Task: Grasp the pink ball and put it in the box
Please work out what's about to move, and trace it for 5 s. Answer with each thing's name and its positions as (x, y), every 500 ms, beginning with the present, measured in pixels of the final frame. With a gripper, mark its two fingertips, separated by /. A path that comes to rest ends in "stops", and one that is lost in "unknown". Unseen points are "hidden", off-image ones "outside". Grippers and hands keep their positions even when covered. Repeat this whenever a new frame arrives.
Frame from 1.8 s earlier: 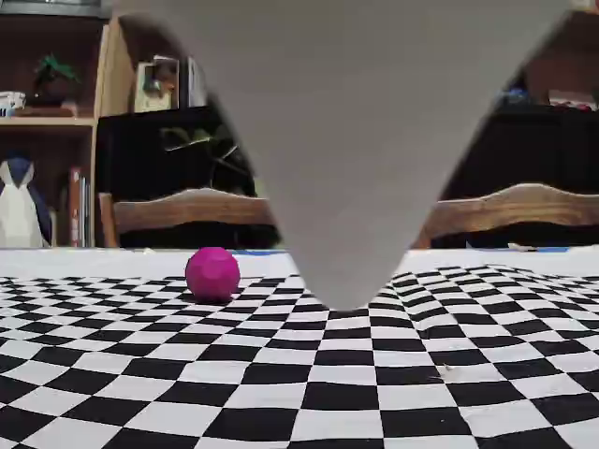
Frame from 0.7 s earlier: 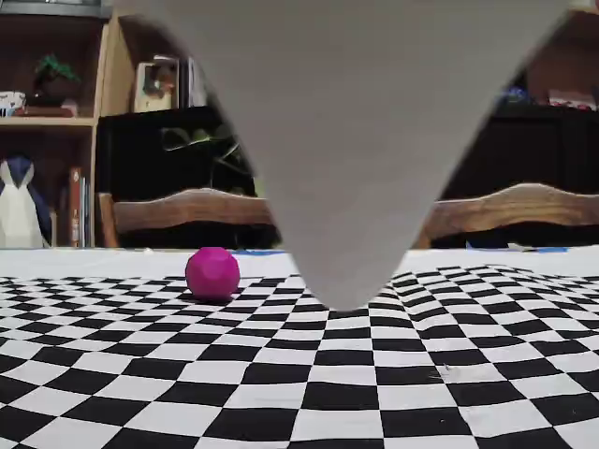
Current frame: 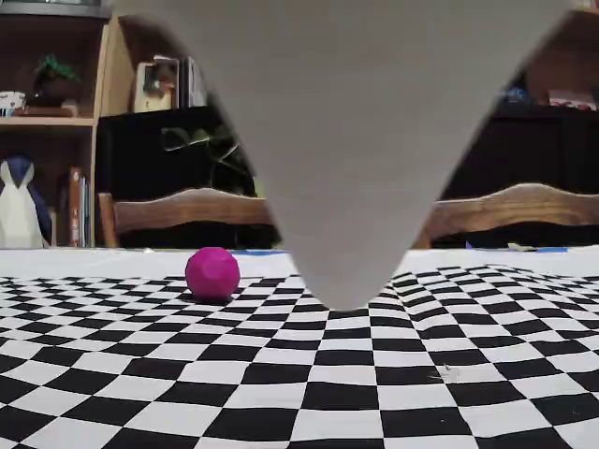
pink faceted ball: (212, 274) (211, 274) (210, 274) (209, 274) (198, 274) (189, 274) (190, 274) (189, 274) (184, 274) (180, 274) (177, 274)
white robot gripper: (341, 305)/(345, 310) (340, 285)/(344, 289) (339, 264)/(344, 268) (339, 244)/(343, 248) (334, 125)/(337, 127) (329, 27)/(333, 27) (328, 15)/(332, 15) (328, 5)/(331, 5) outside outside outside

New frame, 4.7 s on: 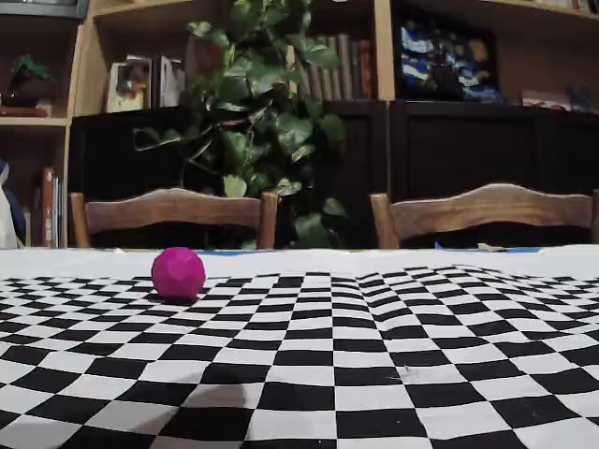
pink faceted ball: (178, 274) (177, 274) (175, 274) (177, 274) (180, 274) (183, 274) (235, 273) (284, 273) (312, 272) stops

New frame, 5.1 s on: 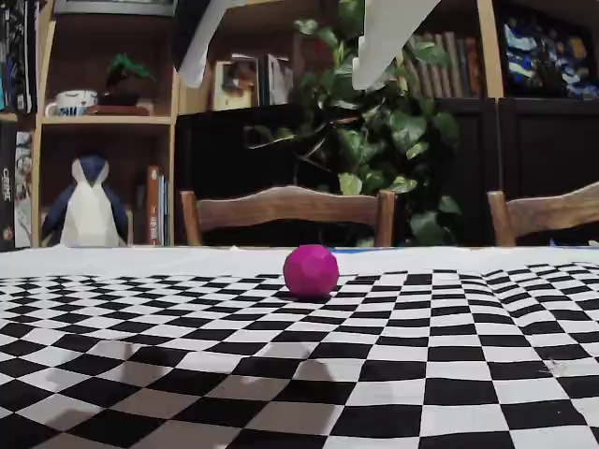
pink faceted ball: (311, 271) (308, 271) (304, 271) (301, 270) (301, 270) (301, 270) (301, 270) (300, 270) (299, 270) (295, 269) (285, 269)
white robot gripper: (192, 83)/(360, 86) (202, 114)/(358, 117) (212, 146)/(355, 148) (223, 177)/(353, 180) (229, 199)/(350, 202) (234, 214)/(348, 216) (238, 226)/(347, 229) (240, 234)/(346, 237) (241, 241)/(345, 244) (243, 247)/(344, 250) (244, 253)/(344, 256)

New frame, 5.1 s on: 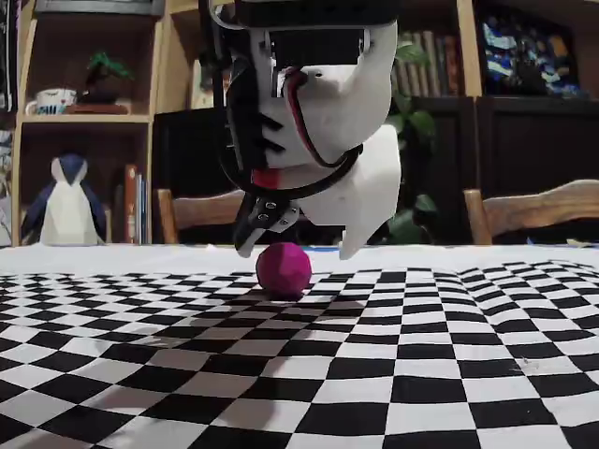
pink faceted ball: (284, 269) (287, 269) (293, 269) (305, 269) (305, 269) (304, 269) (295, 269) (294, 269) (295, 269) stops
white robot gripper: (244, 254)/(344, 257) (245, 261)/(344, 263) (246, 262)/(344, 263) (247, 254)/(343, 255) (247, 258)/(343, 260) (247, 263)/(343, 265) (247, 266)/(343, 269) (248, 265)/(343, 268) (251, 264)/(343, 267) (257, 266)/(343, 268) (263, 268)/(343, 269)

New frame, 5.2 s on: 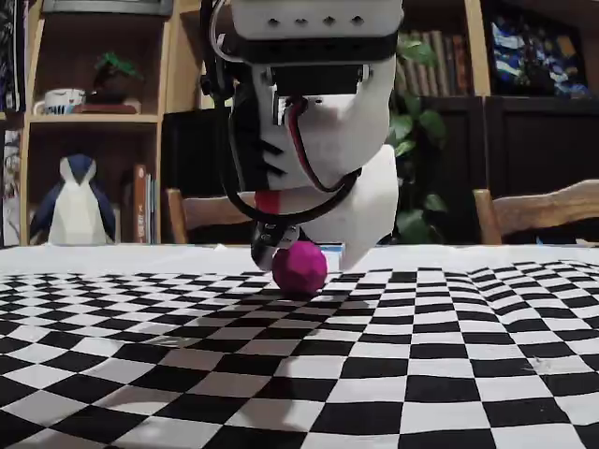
pink faceted ball: (299, 268) (304, 250) (308, 231) (313, 212) (311, 159) (310, 105) (309, 51) (309, 28) (309, 5) stops
white robot gripper: (266, 268)/(343, 269) (270, 250)/(344, 251) (275, 232)/(345, 232) (279, 214)/(346, 213) (275, 162)/(348, 161) (270, 110)/(349, 109) (266, 58)/(351, 56) (266, 32)/(352, 31) (266, 5)/(353, 5) (263, 1)/(355, 1) (259, 3)/(357, 2)

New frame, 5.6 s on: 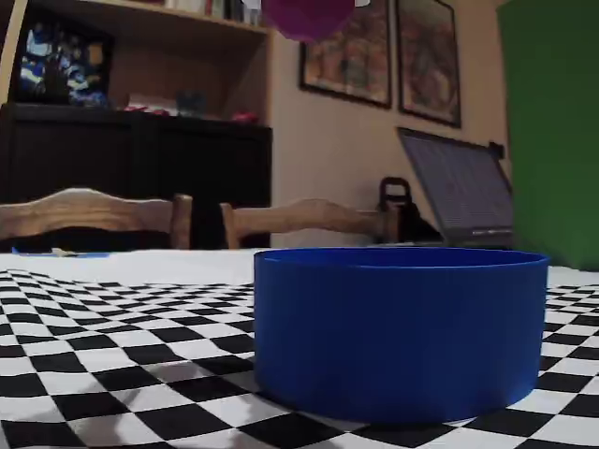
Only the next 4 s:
pink faceted ball: (308, 0) (308, 16) (308, 46) (308, 92) (308, 123) (309, 154) (309, 173) (310, 192) (310, 200)
white robot gripper: (255, 6)/(360, 4) (253, 25)/(362, 22) (251, 55)/(363, 53) (250, 99)/(364, 97) (249, 130)/(366, 129) (248, 162)/(368, 160) (248, 180)/(368, 178) (249, 198)/(369, 196) (250, 207)/(369, 204)

